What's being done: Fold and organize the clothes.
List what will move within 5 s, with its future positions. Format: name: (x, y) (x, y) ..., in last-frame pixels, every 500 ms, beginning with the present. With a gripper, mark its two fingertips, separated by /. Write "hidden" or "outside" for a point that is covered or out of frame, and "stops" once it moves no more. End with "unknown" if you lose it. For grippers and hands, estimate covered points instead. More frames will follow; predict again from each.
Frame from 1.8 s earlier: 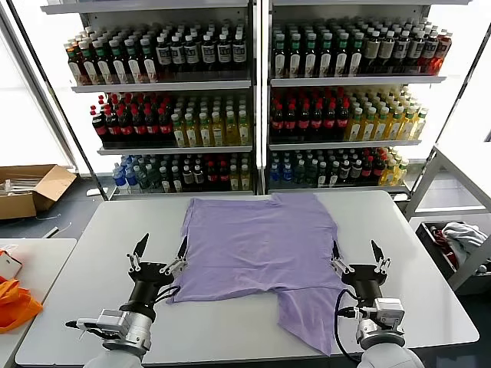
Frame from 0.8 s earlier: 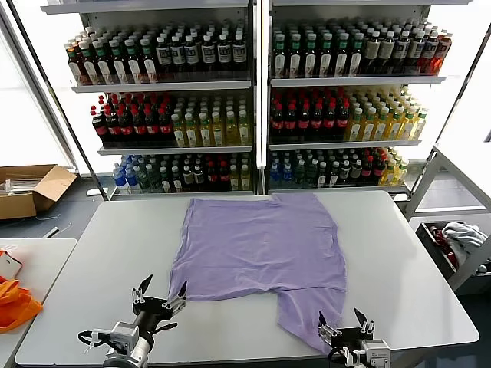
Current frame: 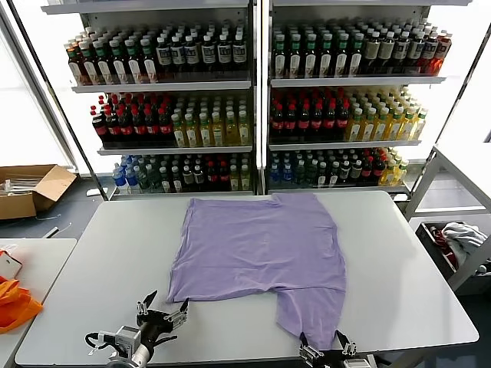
purple T-shirt: (266, 256) (266, 256) (265, 256) (265, 255) (264, 252) (262, 241) (261, 237) (260, 232) stops
robot's left gripper: (156, 293)/(186, 299) (160, 291)/(187, 297) (170, 295)/(186, 298) (179, 298)/(180, 298) (180, 280)/(182, 280) (182, 248)/(184, 248) (186, 228)/(187, 228) (188, 227)/(190, 227) (176, 225)/(193, 227) (168, 232)/(195, 236) (164, 243)/(191, 247)
robot's right gripper: (337, 336)/(303, 337) (337, 340)/(308, 341) (329, 344)/(316, 344) (327, 335)/(324, 335) (332, 297)/(329, 297) (332, 250)/(329, 251) (326, 227)/(324, 227) (330, 224)/(321, 224) (345, 224)/(319, 220) (357, 248)/(328, 244) (357, 260)/(327, 258)

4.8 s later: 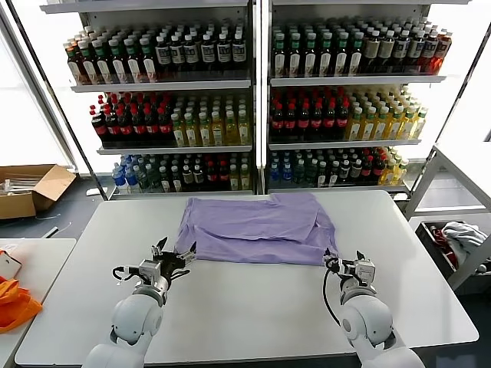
purple T-shirt: (259, 231) (259, 231) (260, 234) (260, 243) (261, 252) (263, 265) (267, 285) (270, 297) stops
robot's left gripper: (166, 239)/(193, 243) (164, 244)/(191, 248) (171, 251)/(185, 253) (175, 257)/(176, 257) (174, 262)/(176, 263) (174, 294)/(176, 295) (172, 327)/(174, 327) (175, 334)/(185, 336) (160, 288)/(191, 296) (163, 238)/(193, 248) (165, 230)/(192, 237)
robot's right gripper: (358, 256)/(328, 253) (354, 262)/(325, 260) (342, 266)/(330, 266) (338, 271)/(336, 271) (343, 274)/(340, 274) (359, 301)/(357, 301) (370, 325)/(367, 325) (380, 326)/(359, 325) (394, 274)/(358, 272) (358, 213)/(330, 216) (330, 198)/(305, 203)

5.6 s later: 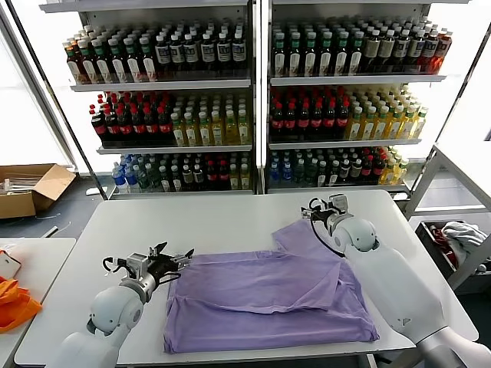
purple T-shirt: (270, 297) (270, 297) (268, 297) (267, 297) (266, 294) (265, 294) (264, 299) (264, 304) (266, 310) (268, 314) (268, 314)
robot's left gripper: (166, 244)/(192, 250) (166, 253)/(191, 259) (173, 259)/(189, 263) (184, 260)/(186, 261) (185, 249)/(186, 249) (184, 243)/(185, 243) (180, 251)/(181, 251) (179, 271)/(181, 272) (177, 285)/(179, 286) (173, 283)/(188, 291) (153, 280)/(184, 289)
robot's right gripper: (326, 206)/(302, 211) (322, 221)/(298, 225) (317, 229)/(299, 232) (314, 235)/(310, 235) (314, 230)/(312, 230) (322, 213)/(320, 213) (336, 238)/(334, 238) (356, 273)/(353, 273) (358, 290)/(356, 290) (363, 289)/(351, 288) (392, 259)/(359, 257)

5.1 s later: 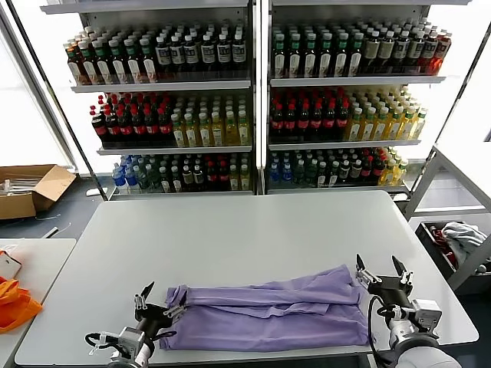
purple T-shirt: (268, 314) (260, 312) (252, 309) (180, 300) (121, 293) (119, 292) (130, 292) (140, 293) stops
robot's left gripper: (153, 283)/(184, 291) (159, 299)/(185, 301) (165, 304)/(173, 304) (98, 279)/(100, 279) (11, 247)/(14, 248) (104, 264)/(107, 265) (158, 264)/(160, 264) (172, 266)/(185, 268) (137, 244)/(165, 239) (79, 264)/(110, 258) (72, 281)/(104, 276)
robot's right gripper: (396, 256)/(361, 254) (399, 248)/(363, 246) (403, 244)/(366, 241) (402, 241)/(366, 238) (405, 243)/(368, 239) (414, 251)/(376, 245) (414, 258)/(376, 252) (410, 258)/(372, 253) (403, 256)/(366, 251) (399, 254)/(362, 250) (397, 256)/(361, 252)

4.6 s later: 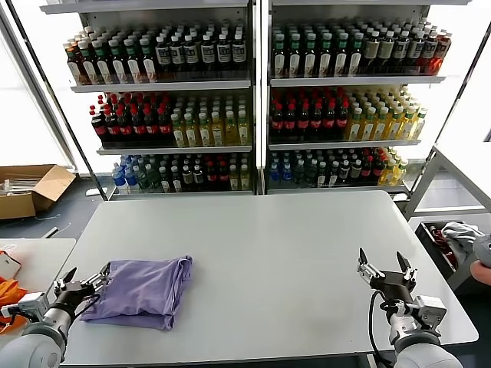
purple T-shirt: (140, 293) (140, 293) (141, 293) (142, 293) (131, 290) (79, 278) (82, 264) (149, 261) (213, 268) (234, 269) (234, 269)
robot's left gripper: (75, 269)/(108, 263) (72, 282)/(104, 278) (83, 287)/(111, 283) (95, 290)/(111, 288) (97, 286)/(99, 285) (27, 258)/(30, 258) (40, 240)/(42, 240) (185, 245)/(187, 245) (247, 245)/(252, 246) (242, 231)/(263, 235) (174, 218)/(204, 221)
robot's right gripper: (398, 254)/(362, 250) (397, 257)/(361, 252) (395, 258)/(359, 254) (394, 259)/(358, 255) (395, 257)/(359, 253) (393, 255)/(357, 251) (398, 261)/(362, 256) (398, 274)/(361, 269) (391, 277)/(356, 273) (374, 275)/(342, 270) (316, 259)/(288, 255)

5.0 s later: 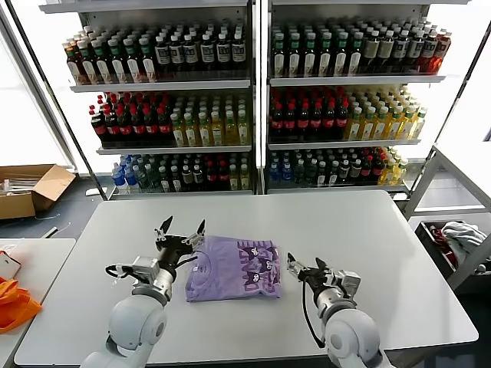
purple T-shirt: (234, 269) (234, 269) (234, 269) (236, 269) (245, 269) (262, 264) (270, 263) stops
robot's left gripper: (174, 218)/(204, 221) (142, 225)/(175, 226) (135, 230)/(168, 231) (139, 231)/(171, 231) (140, 234)/(173, 234) (142, 235)/(175, 235) (144, 237)/(177, 237) (142, 236)/(175, 236) (143, 226)/(177, 225) (142, 230)/(175, 229) (143, 231)/(175, 230)
robot's right gripper: (316, 259)/(288, 255) (277, 263)/(254, 261) (283, 267)/(262, 265) (291, 271)/(271, 270) (287, 273)/(282, 273) (305, 268)/(303, 268) (323, 251)/(307, 252) (343, 232)/(312, 237) (400, 228)/(364, 231) (421, 232)/(383, 234) (421, 230)/(382, 233)

